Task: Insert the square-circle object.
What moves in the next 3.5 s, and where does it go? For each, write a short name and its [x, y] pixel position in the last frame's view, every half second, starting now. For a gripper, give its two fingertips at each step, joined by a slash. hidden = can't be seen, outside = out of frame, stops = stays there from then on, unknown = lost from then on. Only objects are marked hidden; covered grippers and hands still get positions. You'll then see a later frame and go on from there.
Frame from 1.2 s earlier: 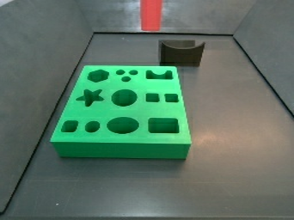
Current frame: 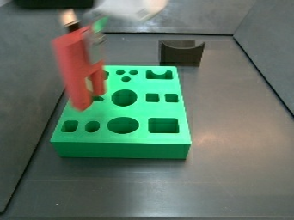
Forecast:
red square-circle peg: [81, 68] [73, 76] [72, 83] [66, 90] [65, 98] [71, 103] [73, 112] [75, 118]
green shape-sorting block: [123, 109] [123, 109] [123, 109] [123, 109] [123, 109] [123, 110] [122, 112] [124, 116]
gripper: [97, 59]/[77, 52] [84, 67]/[71, 56] [77, 85]/[74, 72] [62, 93]/[68, 78] [60, 102]/[68, 86] [69, 105]/[77, 89] [67, 115]/[76, 100] [71, 123]/[80, 107]

